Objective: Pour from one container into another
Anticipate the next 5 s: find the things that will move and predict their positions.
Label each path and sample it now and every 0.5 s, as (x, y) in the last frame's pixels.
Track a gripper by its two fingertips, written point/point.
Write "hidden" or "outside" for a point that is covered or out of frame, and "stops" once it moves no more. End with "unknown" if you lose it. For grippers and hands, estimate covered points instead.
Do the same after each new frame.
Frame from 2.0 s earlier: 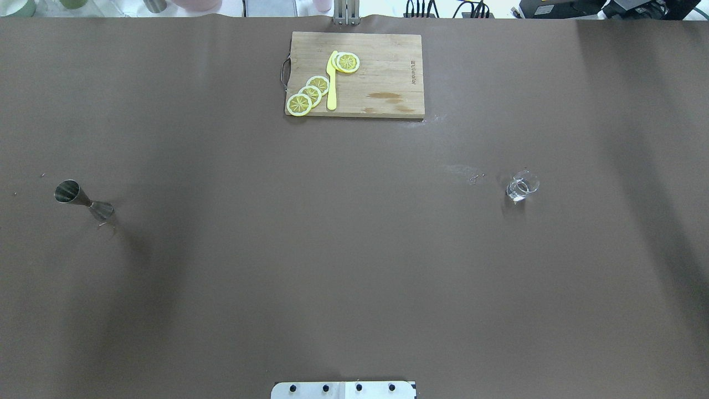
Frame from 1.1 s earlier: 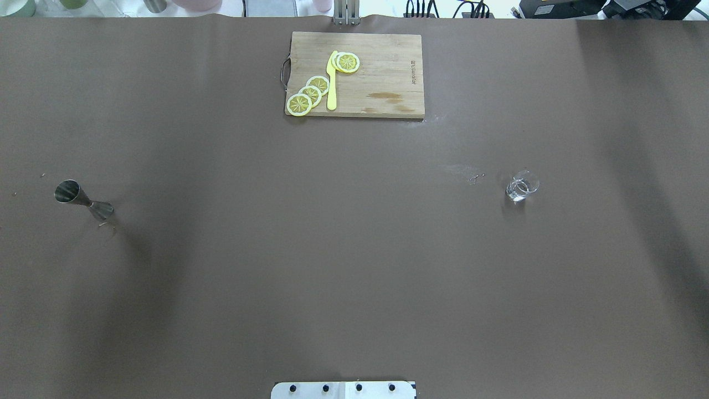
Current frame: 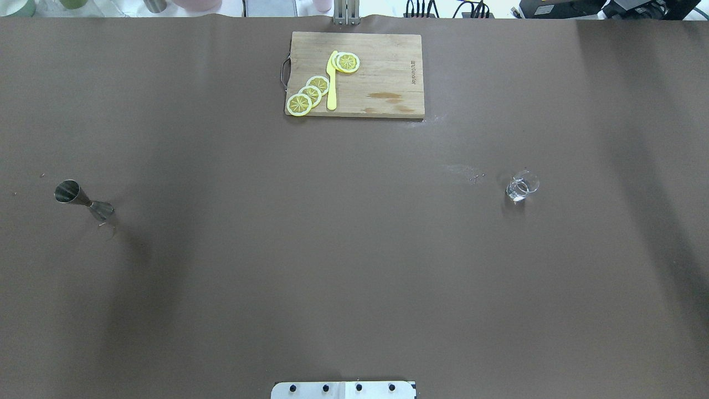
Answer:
robot's left gripper: outside outside outside outside outside outside outside outside outside/(12, 145) outside/(26, 154) (4, 167)/(51, 169)
robot's right gripper: outside outside outside outside outside outside outside outside outside outside (686, 148)/outside

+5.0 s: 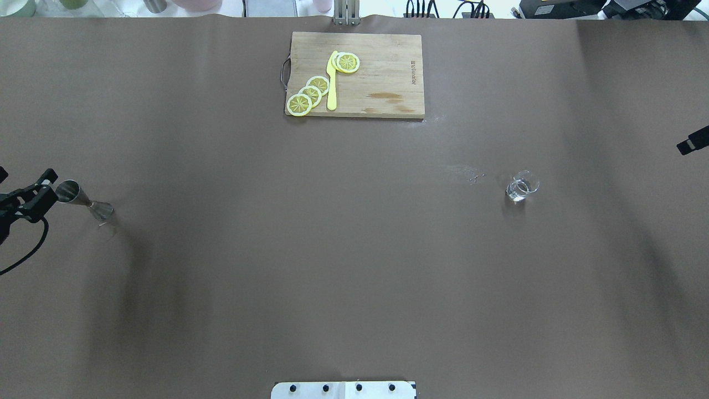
robot's left gripper: (5, 168)/(52, 171) (15, 183)/(61, 185) (28, 186)/(72, 188) (40, 185)/(84, 187) (45, 186)/(88, 188) (54, 187)/(96, 189) (59, 190)/(101, 192) (62, 192)/(103, 193) (68, 195)/(108, 196) stops
robot's right gripper: (683, 149)/outside (643, 156)/(673, 135) (621, 159)/(647, 133) (594, 170)/(617, 142) (555, 190)/(572, 159) (527, 196)/(543, 165) (521, 199)/(536, 168) (518, 194)/(532, 165) (511, 185)/(525, 155) stops

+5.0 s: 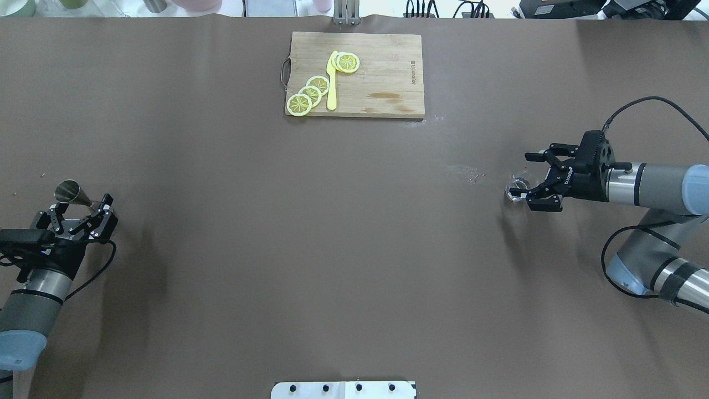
steel double-cone jigger: (84, 201) (84, 201) (84, 200) (85, 199) (82, 196) (82, 192) (88, 185) (98, 174) (115, 144) (141, 109) (175, 78)
small clear glass cup: (522, 186) (522, 186) (522, 186) (522, 186) (522, 186) (520, 185) (511, 176) (492, 156) (473, 132) (469, 111) (477, 95)
robot's left gripper: (71, 195)/(110, 196) (73, 195)/(109, 196) (74, 195)/(110, 196) (86, 192)/(99, 192) (87, 191)/(97, 191) (86, 188)/(96, 188) (94, 182)/(104, 182) (105, 170)/(116, 171) (120, 142)/(131, 144) (144, 108)/(155, 109) (177, 79)/(189, 82)
robot's right gripper: (510, 188)/(525, 156) (507, 184)/(524, 154) (500, 188)/(517, 159) (507, 192)/(523, 164) (508, 191)/(521, 168) (508, 189)/(518, 172) (505, 181)/(513, 164) (480, 162)/(489, 144) (456, 134)/(463, 114) (455, 120)/(461, 99) (464, 105)/(468, 82)

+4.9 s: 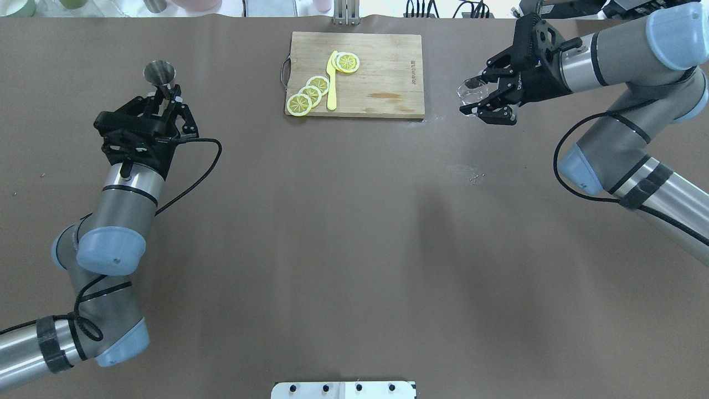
steel double-cone jigger: (165, 83) (214, 61) (263, 51) (314, 46) (363, 42) (385, 48) (407, 54) stops
small clear glass cup: (474, 98) (485, 87) (493, 86) (499, 86) (505, 86) (514, 75) (523, 64) (531, 51) (520, 55) (509, 52) (494, 42)
robot's left gripper: (168, 84)/(180, 87) (213, 65)/(224, 68) (257, 52)/(267, 56) (305, 43)/(315, 47) (349, 46)/(358, 51) (388, 58)/(397, 64) (392, 61)/(401, 66) stops
robot's right gripper: (462, 108)/(466, 85) (477, 96)/(482, 72) (482, 96)/(486, 72) (481, 97)/(487, 74) (493, 94)/(502, 71) (486, 94)/(501, 73) (508, 77)/(520, 54) (518, 64)/(529, 39) (509, 67)/(518, 42) (499, 69)/(508, 44) (480, 54)/(490, 29)

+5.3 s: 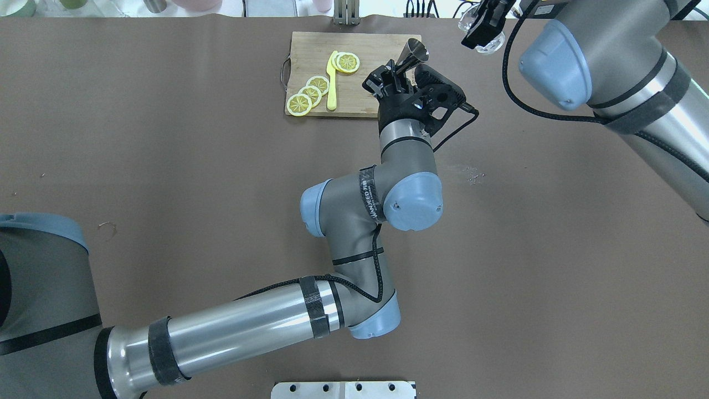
small clear glass cup: (481, 31) (468, 22) (462, 25) (457, 29) (452, 32) (449, 34) (447, 34) (443, 34) (440, 34) stops
robot's right gripper: (468, 43)/(478, 18) (454, 32)/(465, 7) (448, 38)/(459, 14) (446, 46)/(456, 21) (442, 49)/(450, 24) (439, 53)/(446, 28) (438, 52)/(444, 27) (438, 50)/(444, 24) (436, 48)/(440, 21) (431, 46)/(436, 19) (429, 44)/(433, 17)

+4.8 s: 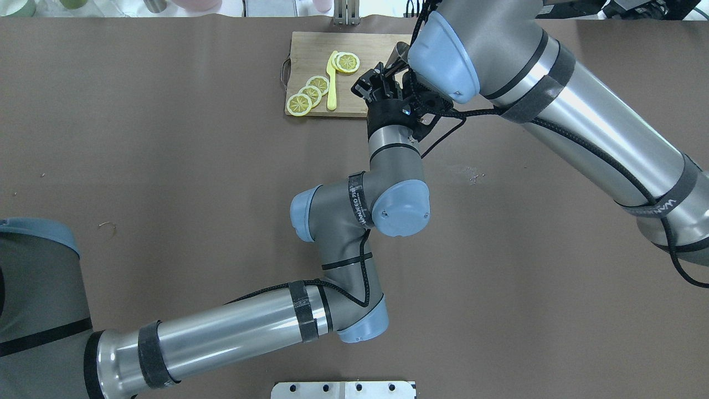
steel double-cone jigger: (395, 63) (393, 64) (392, 64) (392, 64) (392, 64) (389, 65) (377, 67) (371, 68) (367, 68) (356, 69) (337, 65)
small clear glass cup: (435, 35) (433, 35) (442, 31) (453, 26) (473, 24) (508, 35) (542, 63) (572, 88) (599, 104) (617, 116) (632, 122)
robot's left gripper: (379, 67)/(387, 72) (377, 67)/(385, 72) (376, 67)/(385, 72) (376, 67)/(385, 73) (376, 67)/(385, 72) (375, 68)/(384, 73) (363, 71)/(371, 76) (354, 71)/(363, 76) (352, 71)/(361, 76) (341, 72)/(350, 77) (322, 67)/(331, 72)
robot's right gripper: (430, 45)/(434, 18) (429, 44)/(433, 17) (428, 46)/(432, 18) (436, 44)/(440, 16) (463, 40)/(468, 12) (500, 47)/(507, 21) (532, 72)/(541, 47) (560, 98)/(571, 76) (585, 108)/(596, 89) (603, 120)/(615, 101) (618, 125)/(631, 107)

